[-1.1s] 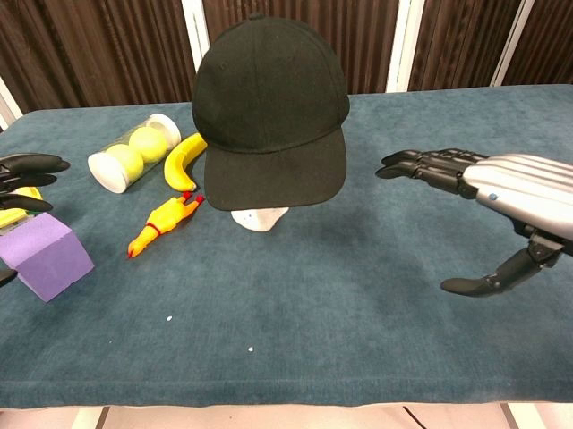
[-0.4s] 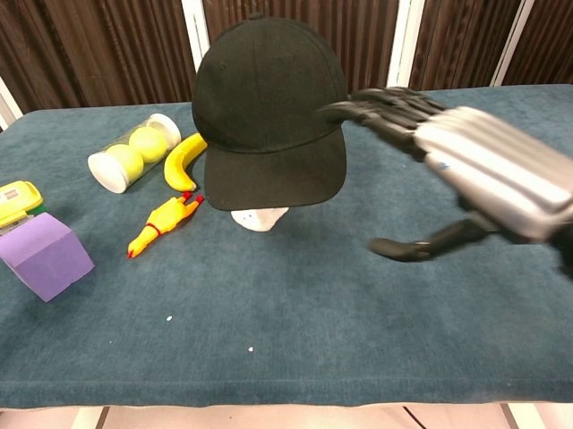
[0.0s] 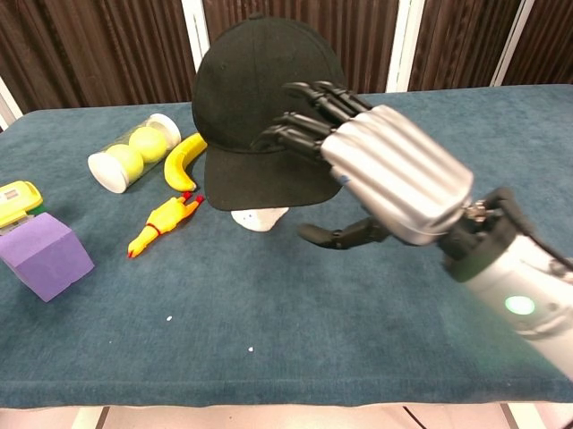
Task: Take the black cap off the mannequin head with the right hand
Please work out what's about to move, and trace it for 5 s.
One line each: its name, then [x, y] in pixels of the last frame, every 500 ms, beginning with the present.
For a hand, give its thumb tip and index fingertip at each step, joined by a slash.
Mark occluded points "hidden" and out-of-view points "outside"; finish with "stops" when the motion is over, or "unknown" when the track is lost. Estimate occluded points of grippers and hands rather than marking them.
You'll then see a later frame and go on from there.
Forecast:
black baseball cap: [270, 114] [270, 114] [268, 107] [269, 98] [270, 81] [274, 52] [279, 7] [381, 2] [488, 97] [485, 174] [495, 204]
right robot hand: [299, 231]/[252, 146] [283, 211]/[254, 148] [299, 181]/[286, 122] [304, 158]/[311, 121] [301, 132]/[322, 116] [297, 92]/[324, 87] [295, 29]/[321, 20] outside [488, 112]/[495, 88] [513, 246]/[473, 145] [557, 307]/[507, 188]

